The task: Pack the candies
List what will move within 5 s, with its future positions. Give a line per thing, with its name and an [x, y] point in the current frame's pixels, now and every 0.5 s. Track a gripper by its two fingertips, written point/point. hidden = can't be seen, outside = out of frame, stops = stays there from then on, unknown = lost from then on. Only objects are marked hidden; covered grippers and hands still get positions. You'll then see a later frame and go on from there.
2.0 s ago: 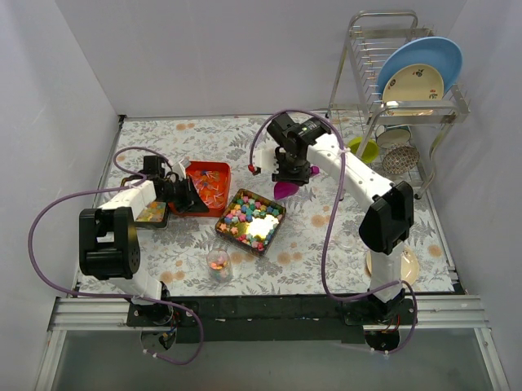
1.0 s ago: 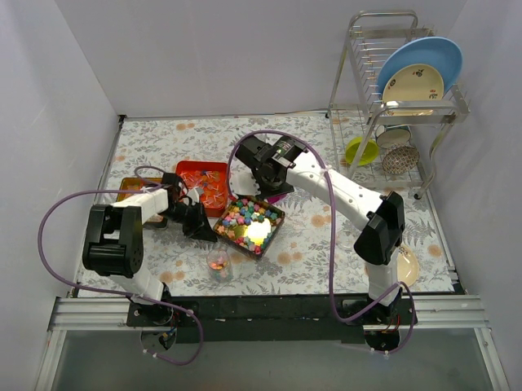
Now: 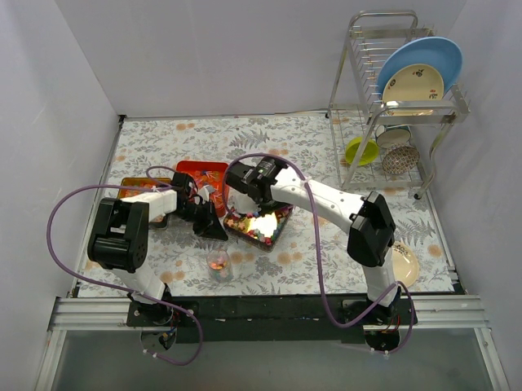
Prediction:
purple plastic scoop: [274, 205] [268, 207] [262, 208] [254, 210] [248, 212] [250, 214] [254, 214] [258, 213] [262, 205] [261, 200] [257, 217]
gold tin of star candies: [258, 222] [257, 219] [256, 217] stops
robot's left gripper: [227, 238]/[228, 238] [231, 239]/[232, 238] [232, 238]/[233, 238] [233, 236]/[234, 235] [233, 235]/[234, 234] [233, 233]/[234, 232] [223, 215]/[224, 214] [202, 194]/[203, 193] [196, 192]/[197, 191] [189, 194]/[192, 192] [150, 193]/[168, 190]
robot's right gripper: [294, 198]/[291, 191] [290, 199]/[288, 191] [293, 195]/[291, 188] [276, 198]/[274, 191] [269, 204]/[266, 198] [268, 210]/[266, 203] [266, 215]/[265, 208] [270, 216]/[269, 209] [281, 211]/[280, 204] [281, 204]/[279, 196] [274, 224]/[270, 216]

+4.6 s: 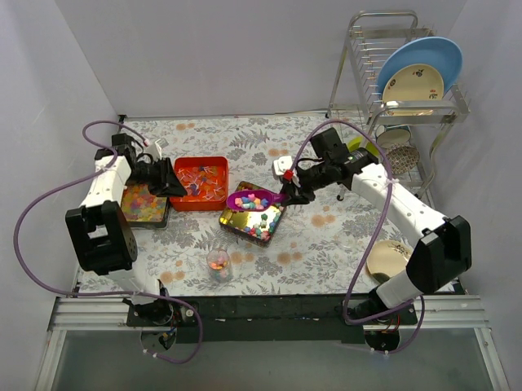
purple plastic scoop: [261, 200] [255, 223] [249, 243] [247, 240] [243, 240] [241, 237] [256, 217] [291, 176] [295, 180] stops
robot's left gripper: [183, 195]/[187, 193] [146, 198]/[169, 194] [142, 205]/[171, 199] [142, 205]/[170, 199] [144, 204]/[172, 197] [145, 202]/[173, 195] [148, 201]/[175, 194] [148, 205]/[173, 193] [153, 209]/[175, 195] [146, 195]/[168, 182] [154, 193]/[173, 179]
robot's right gripper: [280, 204]/[278, 196] [273, 230]/[269, 222] [268, 238]/[264, 231] [264, 232]/[259, 225] [260, 227]/[254, 220] [257, 223]/[251, 216] [269, 209]/[265, 201] [302, 185]/[307, 178] [305, 187]/[310, 184] [300, 192]/[310, 183] [329, 237]/[328, 213]

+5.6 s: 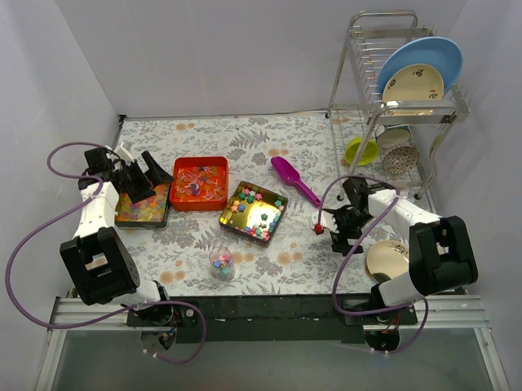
clear round jar lid: [347, 240] [349, 238] [320, 220] [258, 227] [230, 254] [225, 256] [221, 259] stops
robot's left gripper: [155, 192]/[173, 178] [155, 192]/[173, 178] [155, 189]/[174, 177] [148, 184]/[171, 176] [144, 180]/[168, 171] [146, 182]/[168, 172] [148, 183]/[170, 173] [150, 181]/[172, 172] [153, 173]/[175, 168] [156, 177]/[177, 171] [155, 178]/[176, 172]
robot's right gripper: [343, 255]/[336, 230] [347, 248]/[342, 228] [309, 219]/[302, 197] [244, 246]/[231, 226] [236, 264]/[223, 246] [227, 265]/[214, 246] [224, 270]/[210, 251] [225, 276]/[209, 251] [238, 247]/[227, 219] [214, 254]/[214, 254] [213, 263]/[213, 263]

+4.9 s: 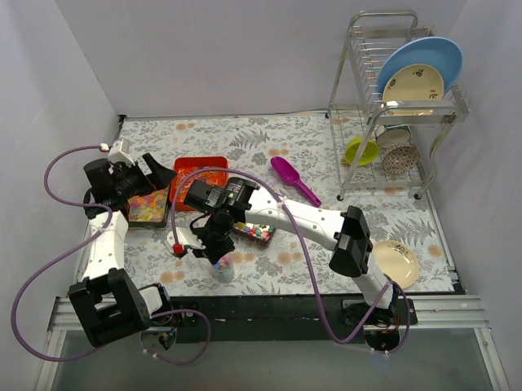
clear candy jar: [223, 266] [223, 264] [227, 256] [228, 253] [230, 252] [235, 247] [237, 244] [246, 246] [259, 247] [263, 246] [263, 247]
clear round jar lid: [221, 259] [222, 257] [226, 248] [227, 246] [229, 245] [234, 239] [237, 237] [245, 241] [259, 242] [263, 240] [263, 240]
robot's left gripper: [155, 179]/[176, 172] [155, 179]/[176, 172] [158, 179]/[178, 173] [159, 179]/[178, 172] [160, 179]/[179, 173] [171, 183]/[188, 189] [207, 223]/[215, 246] [242, 237]/[246, 262] [268, 242]/[273, 264] [261, 229]/[272, 255] [253, 235]/[265, 261]
robot's right gripper: [212, 263]/[212, 263] [213, 263]/[213, 263] [219, 248]/[219, 248] [222, 248]/[222, 248] [227, 244]/[227, 244] [235, 242]/[235, 242] [249, 218]/[248, 199] [267, 187]/[275, 165] [279, 186]/[288, 162] [281, 179]/[292, 157] [279, 186]/[285, 164]

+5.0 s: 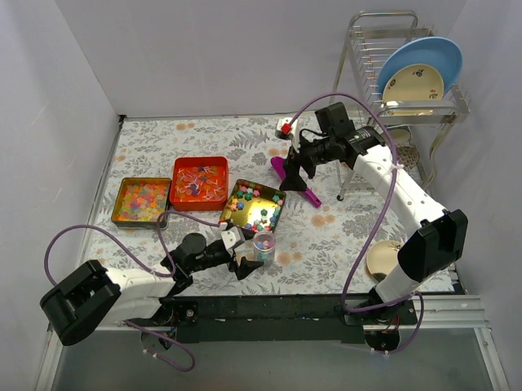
robot's left gripper: [253, 237]/[264, 262] [258, 249]/[266, 273] [267, 243]/[274, 266] [262, 247]/[269, 269] stops
robot's right gripper: [279, 188]/[284, 165] [278, 231]/[269, 204] [275, 244]/[258, 220] [274, 249]/[254, 228] [271, 252]/[257, 235] [269, 253]/[261, 234] [288, 264]/[284, 239] [266, 237]/[259, 213] [266, 250]/[257, 228] [270, 255]/[262, 233] [292, 266]/[282, 243]

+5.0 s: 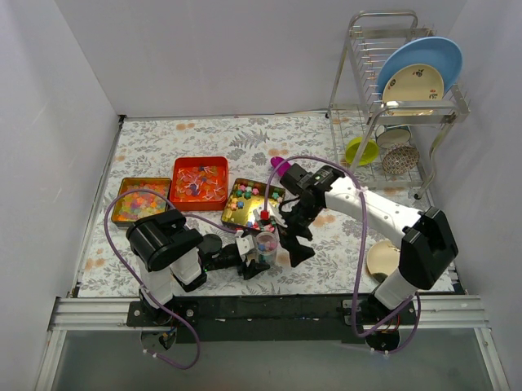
robot's right gripper: [291, 265]/[281, 242] [274, 244]/[267, 221] [272, 252]/[263, 230] [293, 267]/[282, 245] [275, 242]/[267, 220] [272, 252]/[262, 231] [286, 257]/[276, 232] [285, 249]/[276, 223] [273, 246]/[259, 222] [276, 251]/[260, 229] [272, 250]/[260, 233]

